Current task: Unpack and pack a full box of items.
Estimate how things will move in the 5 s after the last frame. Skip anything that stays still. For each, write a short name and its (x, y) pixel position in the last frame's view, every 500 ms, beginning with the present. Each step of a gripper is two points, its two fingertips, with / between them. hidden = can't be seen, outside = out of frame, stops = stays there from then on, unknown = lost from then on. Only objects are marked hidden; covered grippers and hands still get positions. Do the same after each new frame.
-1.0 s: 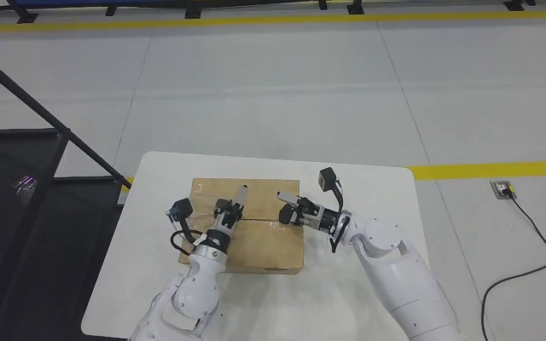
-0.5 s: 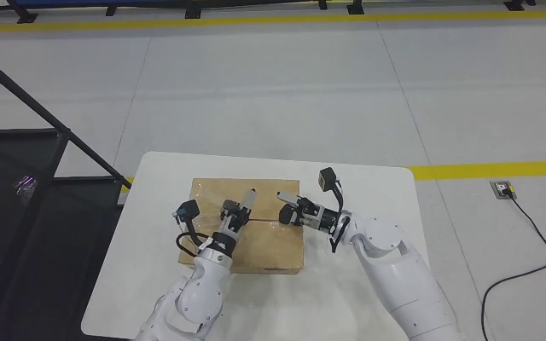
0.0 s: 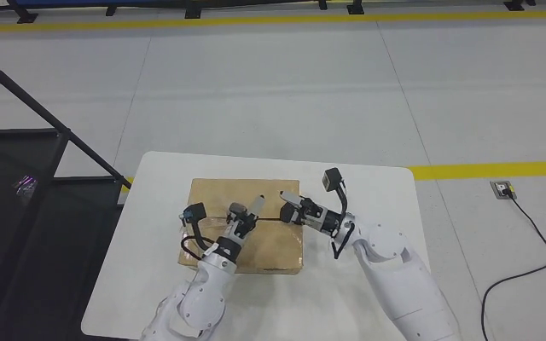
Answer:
robot's left gripper: (240, 206)/(263, 196) (244, 206)/(270, 198) (250, 209)/(277, 205) (263, 210)/(294, 210) (262, 210)/(286, 214) (205, 200)/(198, 183) (213, 211)/(204, 190) (212, 216)/(205, 195) (195, 218)/(184, 196) (186, 217)/(171, 194) (184, 219)/(161, 197)
robot's right gripper: (282, 192)/(282, 210) (287, 192)/(285, 208) (289, 193)/(286, 208) (294, 194)/(289, 209) (313, 183)/(302, 191) (303, 187)/(291, 182) (259, 193)/(261, 210) (254, 197)/(263, 217) (269, 198)/(277, 218) (272, 201)/(279, 220) (263, 196)/(273, 216)

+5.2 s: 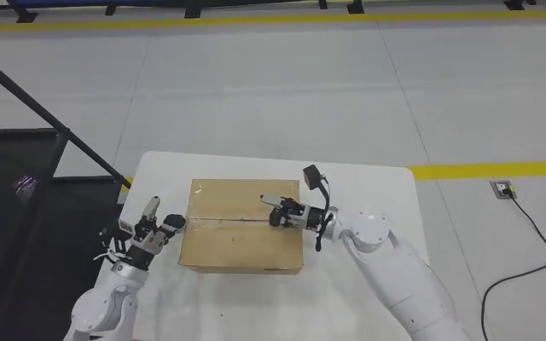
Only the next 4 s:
brown cardboard box: (243, 226) (248, 226) (257, 225) stops
robot's left gripper: (180, 218)/(153, 197) (181, 220)/(157, 197) (195, 222)/(177, 199) (199, 222)/(180, 198) (196, 220)/(176, 197) (195, 219)/(174, 196) (192, 216)/(169, 193) (190, 214)/(165, 191) (187, 213)/(161, 190)
robot's right gripper: (262, 195)/(272, 216) (255, 197)/(266, 217) (232, 197)/(246, 218) (205, 206)/(223, 224) (200, 207)/(218, 225) (217, 205)/(234, 221) (243, 198)/(259, 216) (283, 191)/(294, 213) (315, 185)/(318, 209)

